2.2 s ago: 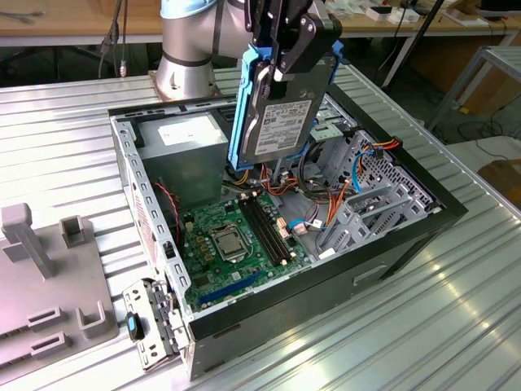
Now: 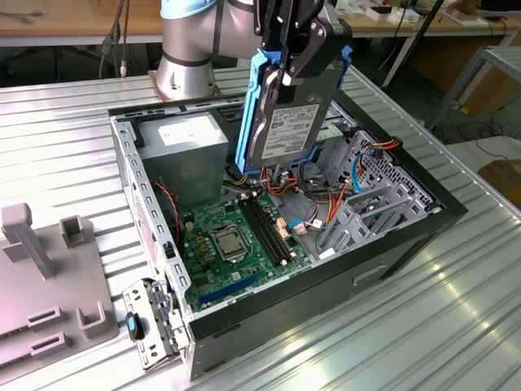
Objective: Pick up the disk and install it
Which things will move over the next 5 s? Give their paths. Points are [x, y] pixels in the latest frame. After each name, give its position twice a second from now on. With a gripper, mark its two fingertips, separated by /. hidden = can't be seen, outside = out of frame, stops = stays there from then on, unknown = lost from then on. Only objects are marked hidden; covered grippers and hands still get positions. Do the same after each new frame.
hard disk in blue caddy: [290, 112] [310, 110] [319, 115] [327, 122] [339, 129] [352, 133] [360, 137] [368, 143] [375, 148] [382, 153] [387, 158]
gripper: [277, 86]/[289, 100] [295, 84]/[307, 98] [306, 89]/[319, 103] [313, 98]/[326, 113] [325, 104]/[338, 119] [345, 105]/[359, 119] [353, 112]/[367, 126] [360, 116]/[375, 131] [371, 118]/[385, 133] [378, 126]/[393, 141] [383, 132]/[398, 147]

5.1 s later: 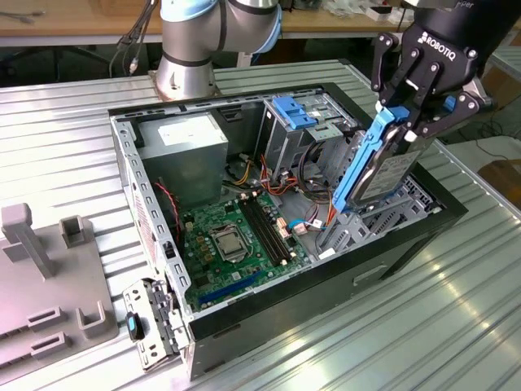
hard disk in blue caddy: [388, 160] [395, 159] [401, 158] [405, 156] [405, 158] [404, 159] [402, 161] [401, 163] [400, 164] stops
gripper: [384, 132]/[400, 148] [392, 131]/[407, 146] [399, 129]/[415, 144] [401, 129]/[417, 143] [401, 131]/[417, 145] [401, 132]/[416, 146] [399, 134]/[414, 149] [398, 136]/[413, 150] [397, 138]/[412, 152] stops

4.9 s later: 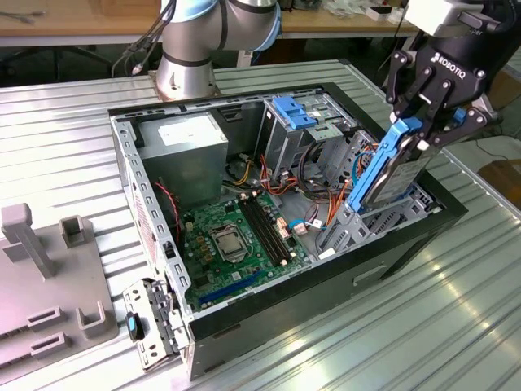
hard disk in blue caddy: [398, 167] [397, 168] [397, 169] [396, 170] [395, 172] [394, 173] [393, 175] [392, 176] stops
gripper: [396, 140]/[411, 154] [396, 141]/[410, 155] [395, 143]/[410, 157] [395, 144]/[409, 158] [393, 146]/[407, 160] [392, 148]/[406, 162] [392, 149]/[406, 163] [390, 151]/[404, 165] [389, 153]/[403, 167] stops

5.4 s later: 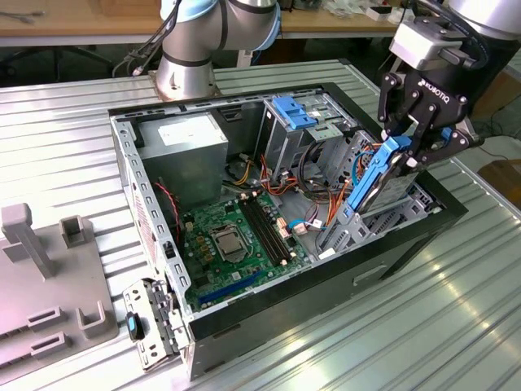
hard disk in blue caddy: [389, 180] [389, 180] [389, 180] [389, 180] [389, 180] [389, 180] [389, 180] [388, 181] [387, 182] [385, 186] [376, 199]

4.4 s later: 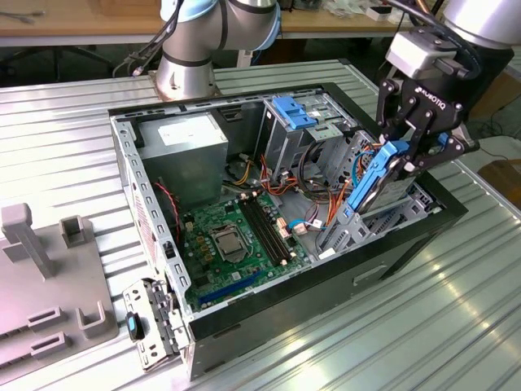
hard disk in blue caddy: [387, 183] [378, 196] [369, 209] [362, 219] stops
gripper: [387, 159]/[400, 173] [387, 159]/[400, 173] [386, 159]/[400, 173] [385, 157]/[402, 175] [386, 159]/[399, 173] [395, 166]/[396, 167] [400, 170]/[400, 170] [405, 172]/[405, 172] stops

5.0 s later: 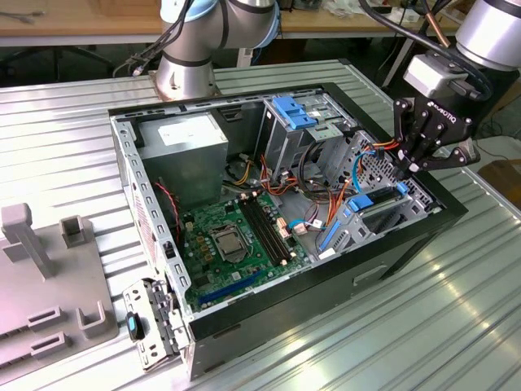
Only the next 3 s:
gripper: [405, 172]/[405, 172] [407, 170]/[407, 171] [405, 167]/[405, 167] [405, 164]/[405, 164] [408, 162]/[408, 162] [409, 158]/[409, 158] [408, 156]/[408, 156]

